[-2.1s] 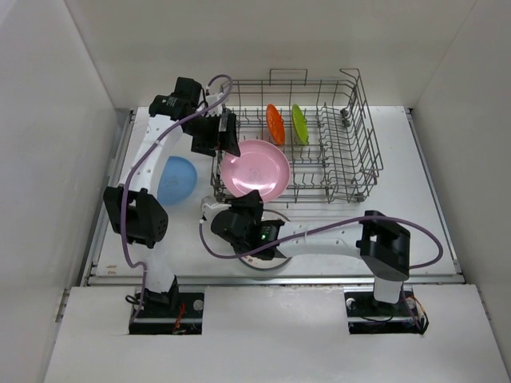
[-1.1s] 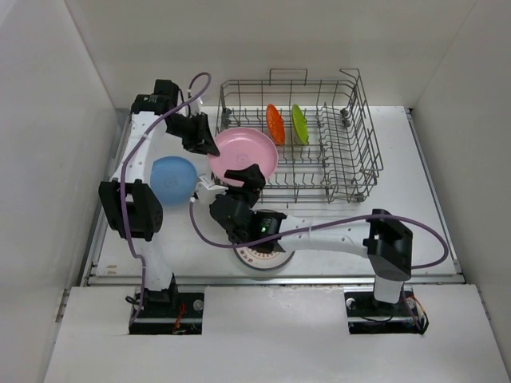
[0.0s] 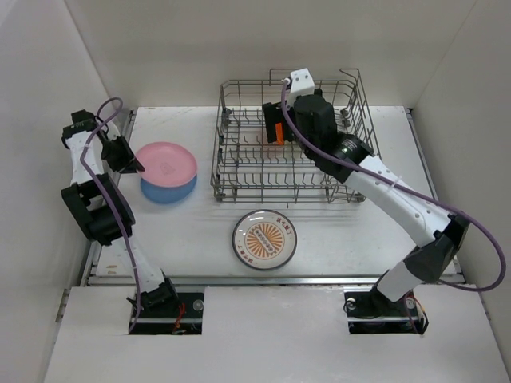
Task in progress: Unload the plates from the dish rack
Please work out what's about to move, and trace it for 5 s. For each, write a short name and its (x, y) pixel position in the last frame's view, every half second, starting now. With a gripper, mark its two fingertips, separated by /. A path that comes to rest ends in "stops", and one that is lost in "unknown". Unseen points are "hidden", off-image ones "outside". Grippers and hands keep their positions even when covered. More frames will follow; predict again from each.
pink plate: (166, 164) (169, 176) stops
green plate: hidden hidden (299, 124) (299, 124) hidden hidden hidden (199, 243) (194, 250) stops
robot's left gripper: (142, 171)/(144, 169) (139, 190)/(155, 179) (132, 187)/(151, 176) (129, 186)/(148, 176) (131, 183)/(149, 173) (123, 179)/(142, 168) (108, 177)/(129, 163) (109, 178)/(130, 164) (108, 178)/(129, 164) (101, 180)/(121, 164) (101, 180)/(121, 164)
robot's right gripper: (267, 122)/(297, 112) (273, 110)/(300, 106) (279, 119)/(298, 118) (290, 122)/(290, 122) (304, 80)/(304, 80) (218, 145)/(219, 145) (187, 227)/(187, 227) (193, 268)/(196, 243) (189, 245)/(197, 217) (245, 101)/(272, 91) (253, 111)/(272, 109)

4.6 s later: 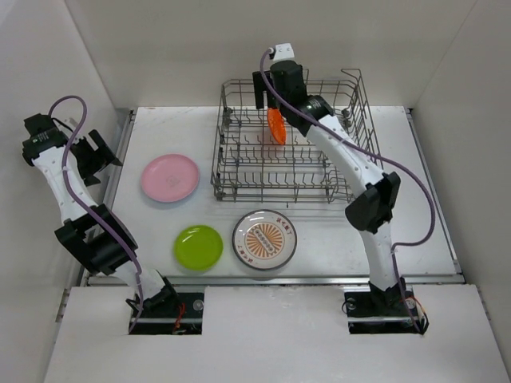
orange plate: (275, 124) hidden hidden hidden (278, 70) hidden (203, 230) (207, 234) (202, 246) (201, 245) (194, 251)
robot's right gripper: (258, 95)/(284, 90) (256, 115)/(273, 114) (267, 122)/(270, 122) (271, 104)/(273, 104) (219, 124)/(221, 122) (190, 225)/(190, 223) (200, 238)/(201, 236) (198, 242)/(199, 240) (191, 260)/(194, 253) (187, 268)/(198, 244) (206, 241)/(226, 221)

